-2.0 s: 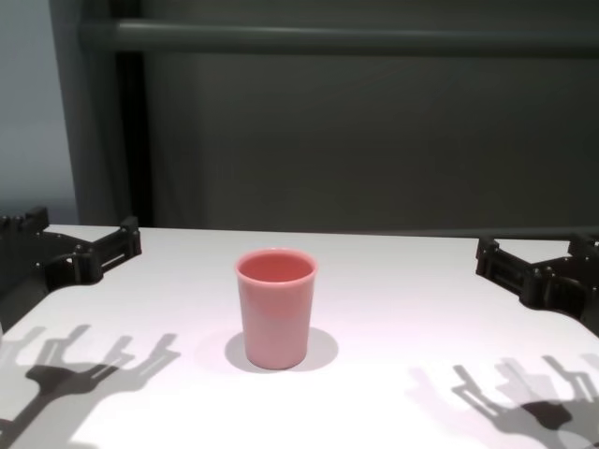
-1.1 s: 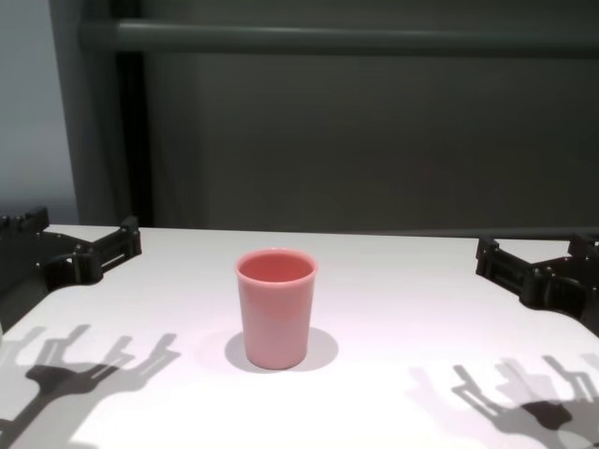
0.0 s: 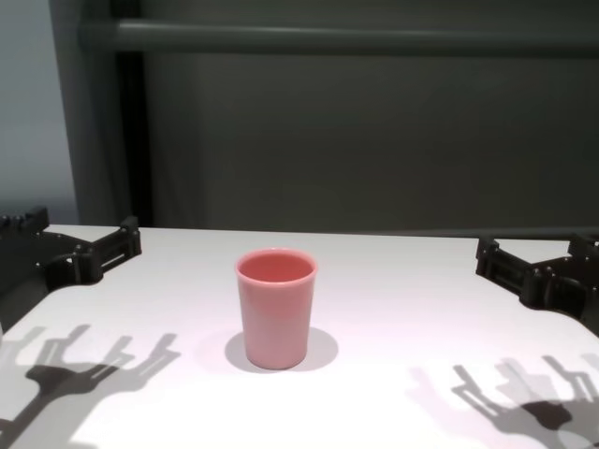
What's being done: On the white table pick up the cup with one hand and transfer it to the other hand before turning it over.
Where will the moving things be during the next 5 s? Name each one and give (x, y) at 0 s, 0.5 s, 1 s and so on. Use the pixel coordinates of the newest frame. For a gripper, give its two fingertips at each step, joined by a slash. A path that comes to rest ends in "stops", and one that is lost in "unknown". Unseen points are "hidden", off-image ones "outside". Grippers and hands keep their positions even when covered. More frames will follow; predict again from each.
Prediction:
robot's left gripper: (44, 205)/(128, 215) (44, 205)/(128, 215) (44, 205)/(128, 215) (46, 194)/(130, 205) (59, 151)/(139, 169) (81, 90)/(155, 124) (121, 55)/(182, 111) (169, 66)/(206, 147) (217, 103)/(221, 200) (245, 156)/(222, 252) (261, 200)/(219, 289)

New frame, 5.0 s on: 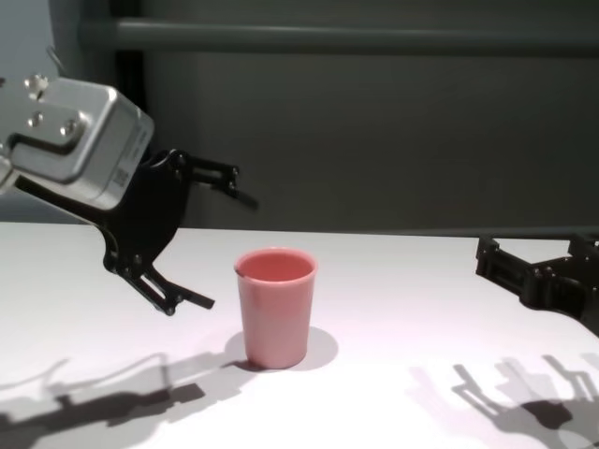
pink plastic cup: (276, 308) (276, 308) (276, 308) (276, 308) (276, 308) (276, 308) (276, 306) (283, 287) (289, 220) (292, 93) (308, 33)
robot's left gripper: (261, 200)/(219, 289) (268, 228)/(217, 309) (268, 247)/(213, 323) (284, 256)/(225, 327) (299, 268)/(239, 334) (298, 286)/(250, 338) (290, 302)/(263, 332) (281, 295)/(273, 306) (289, 222)/(287, 227) (301, 96)/(302, 102) (330, 42)/(332, 47)

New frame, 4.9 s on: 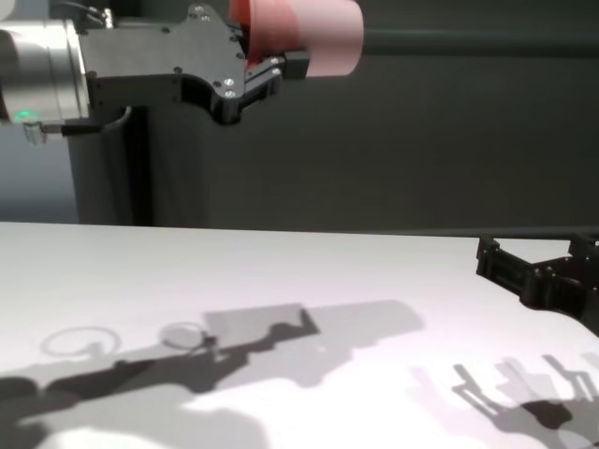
pink plastic cup: (298, 33) (349, 33) (379, 36) (369, 37) (354, 43) (335, 52) stops
robot's left gripper: (322, 47)/(324, 51) (370, 39)/(372, 43) (392, 42)/(394, 46) (379, 45)/(381, 49) (362, 53)/(364, 58) (346, 63)/(348, 67) stops
robot's right gripper: (486, 232)/(573, 232) (486, 232)/(573, 232) (486, 232)/(573, 232) (486, 232)/(573, 232) (486, 232)/(573, 232) (486, 232)/(573, 232) (486, 232)/(573, 232) (474, 230)/(558, 232) (448, 208)/(516, 231) (439, 141)/(480, 192) (427, 91)/(445, 159)

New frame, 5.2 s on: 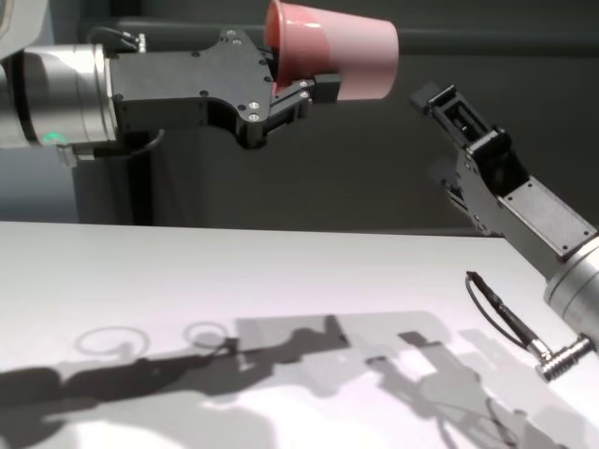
robot's right gripper: (426, 85)/(439, 155) (421, 70)/(429, 143) (416, 31)/(423, 111) (425, 17)/(427, 103) (413, 13)/(410, 100) (398, 7)/(391, 93) (395, 9)/(384, 93) (388, 9)/(376, 92) (381, 6)/(367, 89) (372, 1)/(357, 84) outside/(351, 80)

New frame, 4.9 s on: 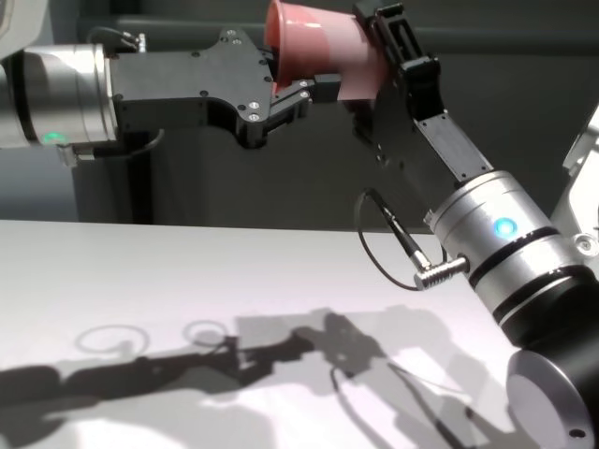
robot's left gripper: (342, 64)/(344, 68) (342, 64)/(344, 68) (342, 64)/(344, 69) (342, 64)/(344, 69) (342, 64)/(344, 69) (343, 62)/(345, 69) (345, 54)/(354, 76) (340, 45)/(358, 92) (319, 46)/(342, 113) (274, 56)/(299, 127) (197, 59)/(237, 120)
robot's right gripper: outside/(351, 80) outside/(349, 80) (363, 4)/(349, 75) stops

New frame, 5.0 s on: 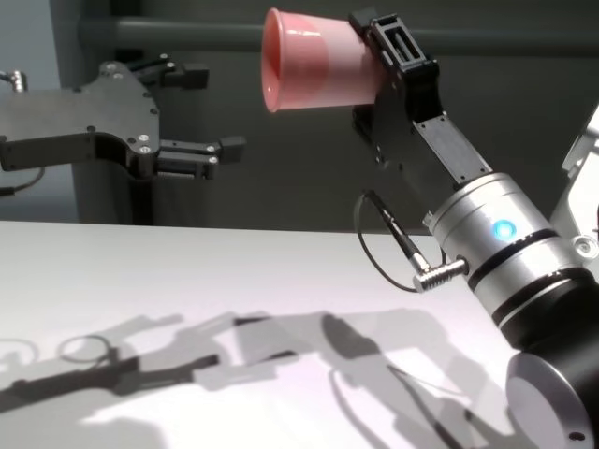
pink plastic cup: (328, 61) (328, 61) (328, 61) (328, 61) (328, 61) (328, 61) (328, 61) (328, 61) (331, 65) (339, 83) (348, 115)
robot's left gripper: (197, 59)/(237, 120) (96, 71)/(158, 111) (30, 125)/(101, 146) (22, 159)/(97, 177) (45, 177)/(119, 195) (70, 185)/(143, 201) (105, 185)/(176, 201) (124, 184)/(193, 201) stops
robot's right gripper: (362, 8)/(350, 72) (362, 8)/(350, 72) (362, 8)/(350, 72) (362, 8)/(350, 72) (362, 8)/(350, 72) (362, 8)/(350, 72) (362, 8)/(350, 72) (362, 8)/(350, 72) (364, 12)/(353, 76) (368, 30)/(370, 91) (345, 80)/(375, 124)

